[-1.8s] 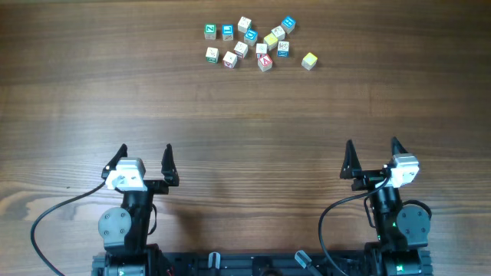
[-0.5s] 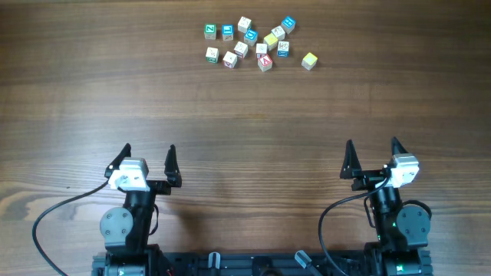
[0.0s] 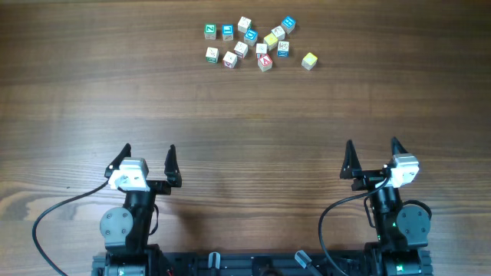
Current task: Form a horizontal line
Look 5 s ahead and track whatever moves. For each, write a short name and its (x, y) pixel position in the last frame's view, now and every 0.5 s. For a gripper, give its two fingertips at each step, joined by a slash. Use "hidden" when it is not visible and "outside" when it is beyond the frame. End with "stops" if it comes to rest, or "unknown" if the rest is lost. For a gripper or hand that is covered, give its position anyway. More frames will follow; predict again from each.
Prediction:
robot's left gripper: (130, 145)/(171, 146) (130, 145)/(171, 146) (137, 144)/(177, 148) (117, 120)/(162, 118) (120, 61)/(163, 52) (143, 28)/(147, 27) (143, 8)/(143, 8) (166, 18)/(166, 18) (191, 34)/(192, 34) (192, 38)/(193, 38) (193, 41)/(194, 41)

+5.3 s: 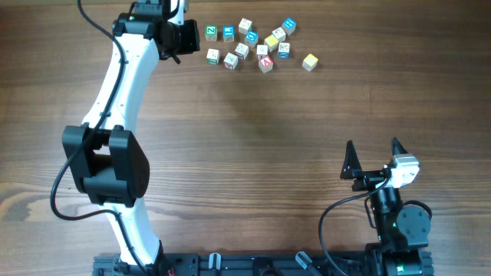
white letter block with green side: (213, 57) (213, 57) (213, 57) (213, 57) (213, 57) (213, 57) hidden hidden hidden hidden (205, 113)
robot's left gripper: (193, 41)/(194, 41) (195, 49)/(196, 49) (195, 49)/(197, 49) (179, 48)/(213, 45) (185, 45)/(210, 43) (203, 50)/(222, 50) (207, 51)/(221, 51) (210, 55)/(216, 55) (206, 54)/(212, 54) (197, 70)/(203, 69) (191, 93)/(199, 92)

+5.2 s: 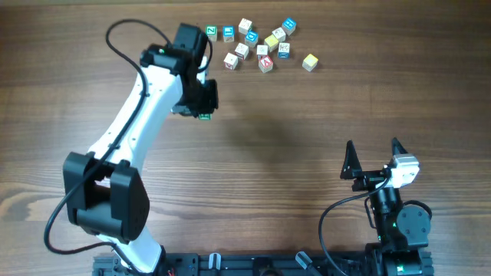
robot's left gripper: (202, 110)/(209, 109) (206, 126)/(213, 125) (199, 122)/(213, 120) (201, 123)/(211, 122) (206, 124)/(217, 124) (201, 125)/(222, 123) (199, 125)/(224, 123) (194, 124)/(224, 123) (201, 125)/(215, 124) stops

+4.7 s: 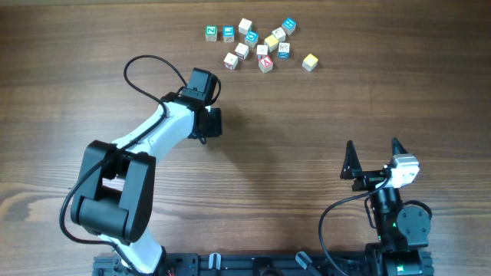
robot's left gripper: (202, 128)/(214, 128) (202, 129)/(214, 128) (201, 132)/(215, 131) (206, 128)/(215, 128) (202, 129)/(226, 128) (197, 125)/(230, 125) (198, 120)/(231, 119) (197, 116)/(230, 116) (197, 53)/(197, 53) (195, 6)/(195, 6) (209, 44)/(232, 47)

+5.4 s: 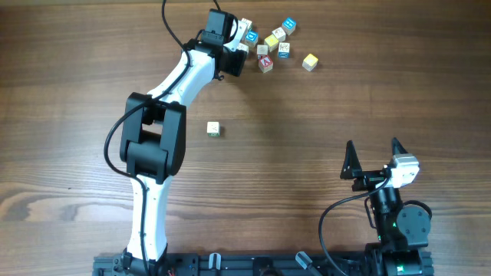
robot's left gripper: (225, 55)/(242, 61) (227, 54)/(241, 60) (227, 56)/(240, 61) (229, 59)/(238, 62) (219, 61)/(228, 62) (235, 102)/(242, 102) (242, 118)/(249, 118) (243, 123)/(250, 122) (240, 123)/(247, 122) stops

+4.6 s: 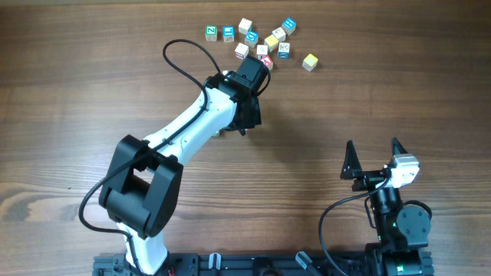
white letter block with red markings: (245, 125) hidden hidden hidden (245, 126) (245, 126) hidden hidden hidden hidden (234, 130)
robot's left gripper: (239, 121)/(246, 120) (237, 125)/(243, 124) (238, 123)/(245, 122) (238, 123)/(245, 122) (237, 124)/(243, 123) (237, 123)/(244, 122) (237, 122)/(244, 121) (233, 127)/(240, 126) (229, 128)/(241, 127) (223, 126)/(240, 125) (226, 109)/(239, 109)

